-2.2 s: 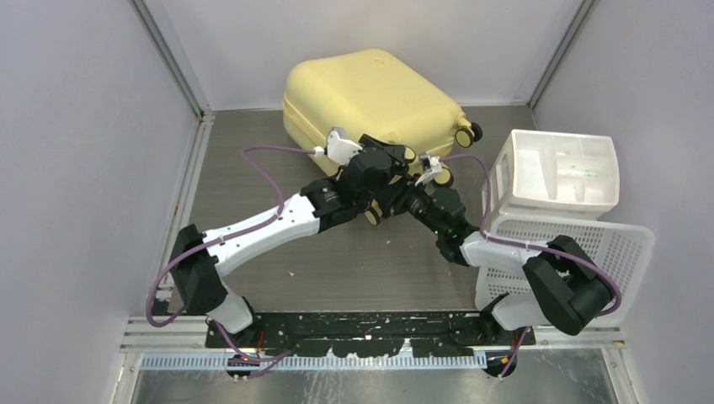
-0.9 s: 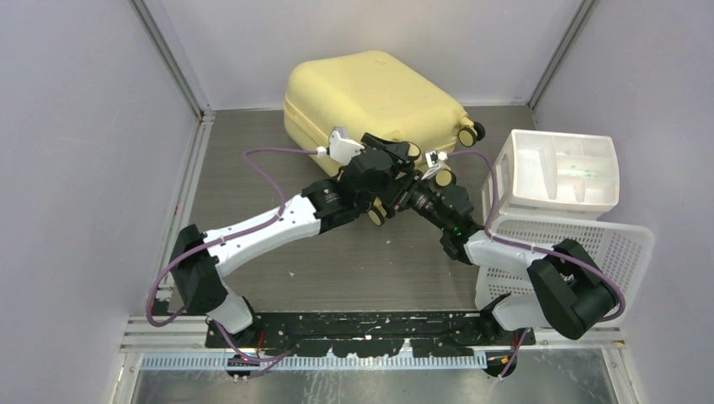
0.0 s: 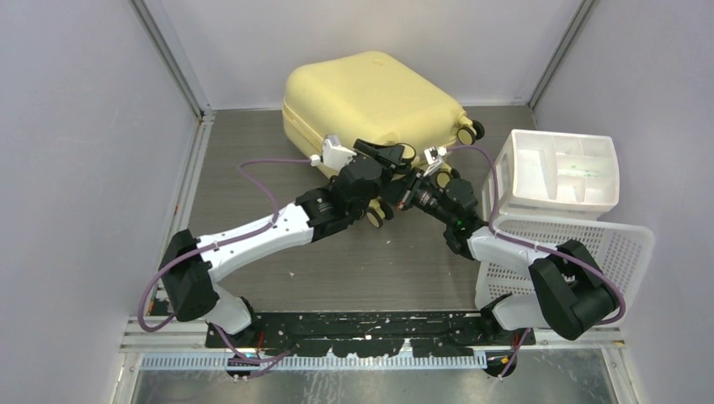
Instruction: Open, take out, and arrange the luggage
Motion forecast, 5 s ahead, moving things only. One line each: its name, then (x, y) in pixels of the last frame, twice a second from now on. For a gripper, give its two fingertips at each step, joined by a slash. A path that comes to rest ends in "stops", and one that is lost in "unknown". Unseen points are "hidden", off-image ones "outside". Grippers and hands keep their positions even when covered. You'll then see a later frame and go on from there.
yellow hard-shell suitcase: (373, 129) (363, 135) (355, 142) (349, 148) (348, 152) stops
robot's left gripper: (390, 158)/(398, 144) (355, 175)/(362, 161) (343, 192)/(351, 179) (318, 221)/(329, 213) (309, 247)/(327, 254) (294, 273)/(317, 273) (278, 265)/(301, 261) (288, 269)/(307, 266) (291, 267)/(307, 264) (306, 258)/(321, 260) (318, 250)/(338, 256)
robot's right gripper: (374, 185)/(374, 185) (385, 182)/(385, 182) (374, 201)/(378, 192) (388, 226)/(390, 211) (397, 224)/(399, 207) (379, 223)/(386, 206) (317, 235)/(342, 223) (306, 239)/(333, 224) (309, 239)/(328, 226) (322, 237)/(340, 224) (329, 232)/(346, 222)

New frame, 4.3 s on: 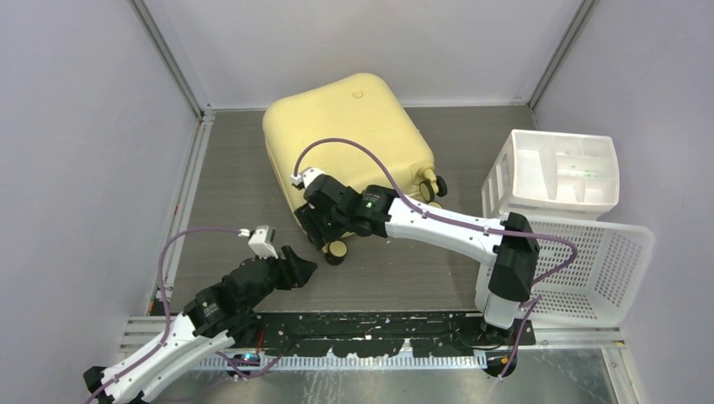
robot's left gripper: (300, 264)/(315, 263) (314, 250)/(331, 255) (321, 240)/(337, 244) (329, 237)/(339, 238) (330, 231)/(340, 233) (331, 227)/(339, 228) (332, 225)/(336, 225) (328, 222)/(334, 222) (330, 221)/(335, 221) stops
robot's right gripper: (313, 237)/(331, 223) (328, 235)/(344, 224) (331, 227)/(347, 219) (330, 218)/(346, 212) (327, 218)/(343, 212) (325, 216)/(341, 211) (324, 215)/(340, 210) (324, 215)/(340, 210) (324, 214)/(340, 209) (322, 212)/(338, 208) (317, 214)/(333, 211)

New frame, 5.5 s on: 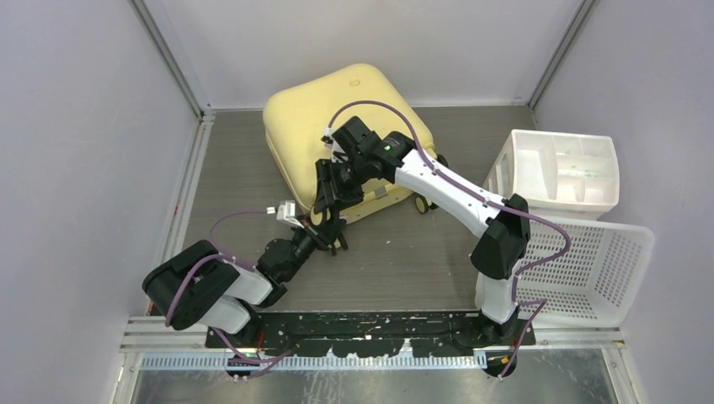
yellow hard-shell suitcase: (349, 143) (350, 141) (354, 142) (354, 142) (354, 142) (354, 142) (354, 142) (354, 142) (355, 142) (358, 139) (361, 134)
robot's left gripper: (345, 219)/(345, 219) (343, 240)/(349, 239) (313, 240)/(327, 243) (322, 241)/(340, 238) (332, 230)/(349, 222) (340, 214)/(356, 201) (347, 213)/(363, 200) (353, 211)/(365, 199) (347, 212)/(360, 200) (360, 205)/(375, 192) (367, 193)/(382, 178)
robot's right gripper: (314, 213)/(330, 212) (317, 209)/(332, 207) (340, 214)/(354, 210) (344, 215)/(358, 200) (382, 236)/(386, 218) (387, 230)/(389, 212) (388, 230)/(390, 212) (389, 230)/(391, 212) (389, 233)/(392, 213) (381, 217)/(389, 202) (382, 205)/(391, 195)

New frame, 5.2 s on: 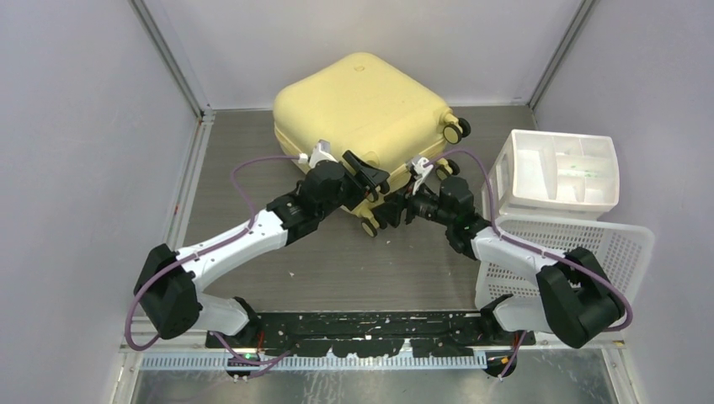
robot's left gripper: (370, 186)/(385, 171) (373, 182)/(387, 167) (373, 180)/(387, 164) (373, 178)/(386, 162) (370, 168)/(381, 154) (351, 126)/(351, 125) (360, 188)/(377, 184) (363, 201)/(387, 195) (363, 203)/(387, 191) (362, 202)/(384, 188) (370, 201)/(389, 184)
robot's right gripper: (374, 208)/(384, 197) (377, 192)/(383, 188) (377, 191)/(380, 189) (378, 188)/(378, 187) (386, 190)/(386, 190) (397, 188)/(397, 188) (389, 196)/(394, 192) (394, 194)/(399, 189) (393, 193)/(396, 188) stops

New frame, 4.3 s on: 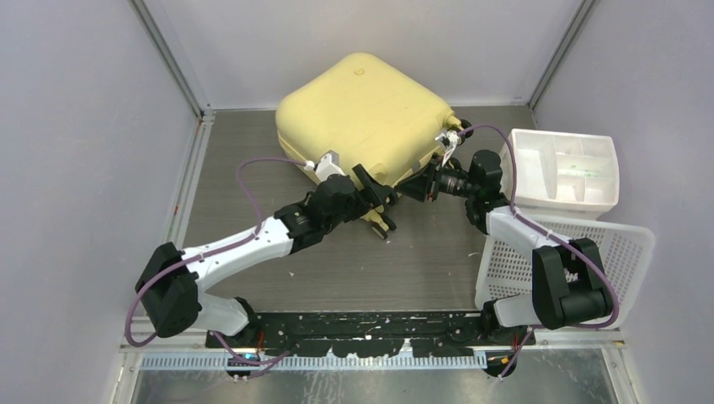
robot's left gripper: (365, 202)/(387, 189) (363, 198)/(383, 183) (374, 199)/(393, 182) (376, 197)/(393, 177) (380, 197)/(394, 180) (385, 196)/(399, 181) (384, 196)/(398, 182) (384, 193)/(399, 179) (384, 186)/(399, 172) (383, 178)/(398, 164) (389, 163)/(402, 149)
robot's right gripper: (394, 188)/(397, 184) (393, 187)/(395, 184) (393, 185)/(394, 183) (394, 185)/(394, 183) (413, 179)/(414, 175) (419, 180)/(422, 176) (417, 201)/(425, 184) (396, 220)/(405, 198) (385, 206)/(399, 187) (381, 202)/(395, 189) (379, 193)/(391, 184)

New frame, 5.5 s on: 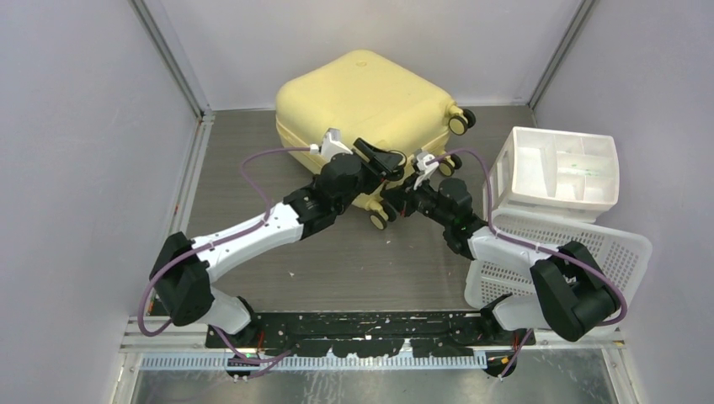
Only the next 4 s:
yellow hard-shell suitcase: (365, 127) (360, 131) (359, 133) (360, 132) (357, 133) (353, 134) (348, 136) (343, 137) (341, 137)
robot's left gripper: (385, 166)/(397, 152) (370, 172)/(380, 160) (364, 183)/(373, 171) (368, 181)/(378, 170) (369, 180)/(378, 168) (363, 184)/(372, 172) (322, 193)/(330, 182) (302, 198)/(312, 188) (297, 195)/(307, 186)
robot's right gripper: (385, 190)/(385, 190) (392, 189)/(392, 189) (397, 186)/(399, 185) (378, 199)/(388, 191) (383, 190)/(384, 190) (391, 186)/(392, 186) (398, 183)/(398, 183) (402, 184)/(402, 184) (410, 182)/(410, 182)

